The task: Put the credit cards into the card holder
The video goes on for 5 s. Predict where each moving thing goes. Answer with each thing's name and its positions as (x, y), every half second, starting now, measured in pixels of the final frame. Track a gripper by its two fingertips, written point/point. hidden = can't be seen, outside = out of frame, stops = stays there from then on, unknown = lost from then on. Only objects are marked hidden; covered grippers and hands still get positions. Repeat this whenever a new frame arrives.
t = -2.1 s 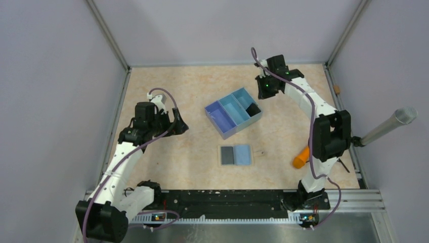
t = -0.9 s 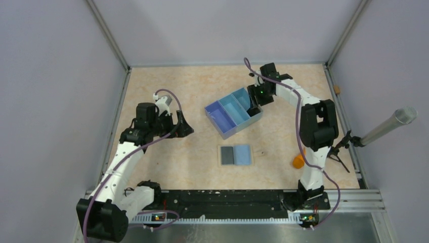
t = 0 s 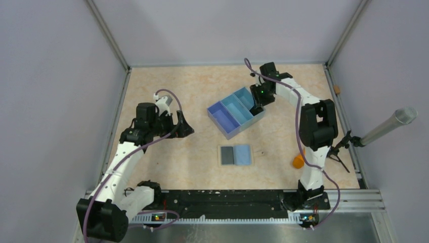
black credit card: (256, 109) (255, 109) (255, 109) (257, 109) (258, 108) (259, 107) (260, 105) (258, 101) (246, 102) (235, 126) (226, 148)
robot's left gripper: (178, 131)/(193, 130) (178, 131)/(193, 130) (179, 131)/(193, 131) (179, 132)/(194, 131) (179, 132)/(194, 131) (179, 132)/(194, 131) (179, 132)/(194, 131) (181, 132)/(195, 132) (202, 135)/(214, 140) (212, 143)/(221, 150) (222, 152)/(222, 152)
robot's right gripper: (256, 108)/(262, 106) (258, 103)/(260, 102) (255, 105)/(263, 102) (255, 109)/(263, 106) (257, 109)/(264, 107) (260, 106)/(264, 104) (262, 102)/(264, 101) (262, 96)/(262, 96) (243, 102)/(243, 102) (224, 137)/(224, 137) (222, 142)/(223, 139)

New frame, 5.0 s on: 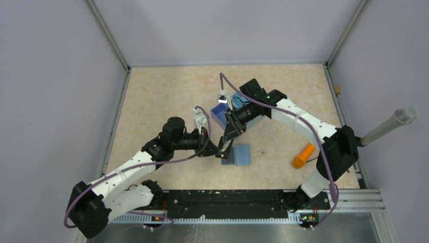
black credit card: (225, 148) (225, 147) (228, 145) (235, 148) (240, 151) (239, 153) (238, 155) (239, 156) stops
robot's right gripper: (222, 142)/(223, 140) (227, 149)/(232, 146) (227, 146)/(227, 146) (238, 156)/(238, 156) (240, 152)/(240, 152) (239, 155)/(239, 155) (237, 157)/(237, 157) (238, 157)/(238, 157) (240, 158)/(240, 158) (236, 158)/(236, 158) (234, 155)/(239, 157)

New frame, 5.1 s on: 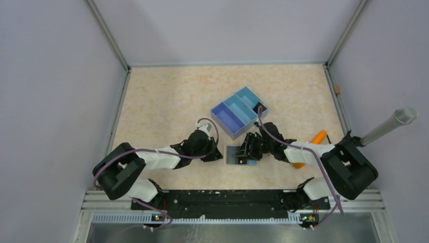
black credit card: (243, 155) (251, 155) (251, 155) (245, 156) (240, 157) (238, 157) stops
robot's left gripper: (220, 157)/(222, 157) (220, 157)/(223, 157) (222, 158)/(228, 157) (229, 157)/(232, 157) (229, 157)/(232, 157) (226, 157)/(231, 156) (226, 157)/(230, 157) (226, 157)/(231, 157) (227, 159)/(231, 158) (228, 159)/(231, 158) (224, 157)/(229, 156)
robot's right gripper: (236, 155)/(242, 157) (245, 154)/(254, 156) (248, 153)/(256, 154) (244, 155)/(249, 155) (238, 156)/(243, 157) (249, 150)/(257, 151) (253, 157)/(259, 158) (254, 157)/(260, 158) (254, 158)/(258, 158) (247, 154)/(250, 155) (240, 154)/(244, 154)

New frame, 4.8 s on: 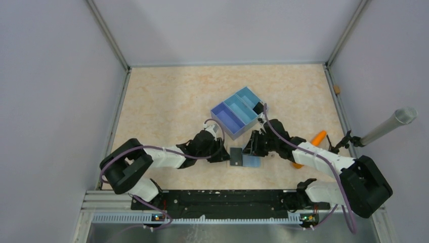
black credit card: (259, 108) (259, 108) hidden hidden (259, 108) (261, 107) (263, 104) (267, 95) (256, 109) (233, 144) (227, 152)
robot's left gripper: (227, 158)/(231, 158) (215, 155)/(223, 154) (189, 150)/(205, 145) (175, 130)/(193, 129) (172, 132)/(190, 132) (172, 132)/(190, 132) (173, 132)/(190, 132) (175, 133)/(192, 133) (189, 135)/(202, 135) (214, 145)/(223, 150) (226, 156)/(226, 156)
robot's right gripper: (242, 152)/(246, 153) (233, 153)/(239, 154) (230, 135)/(241, 135) (259, 98)/(273, 98) (257, 112)/(268, 109) (261, 108)/(272, 106) (265, 103)/(271, 101) (269, 94)/(270, 94) (262, 88)/(262, 88) (232, 146)/(232, 146) (228, 148)/(228, 148)

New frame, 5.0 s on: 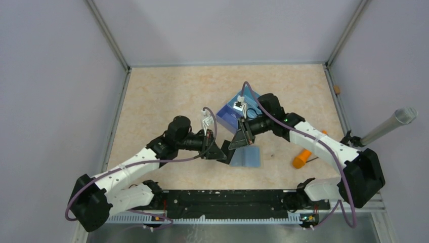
black credit card: (227, 152) (225, 149) (229, 149) (242, 154) (250, 158) (249, 158) (247, 158) stops
robot's right gripper: (228, 148)/(228, 147) (232, 148)/(237, 145) (230, 146)/(230, 146) (245, 148)/(245, 148) (251, 158)/(251, 158) (250, 156)/(250, 156) (248, 154)/(248, 154) stops

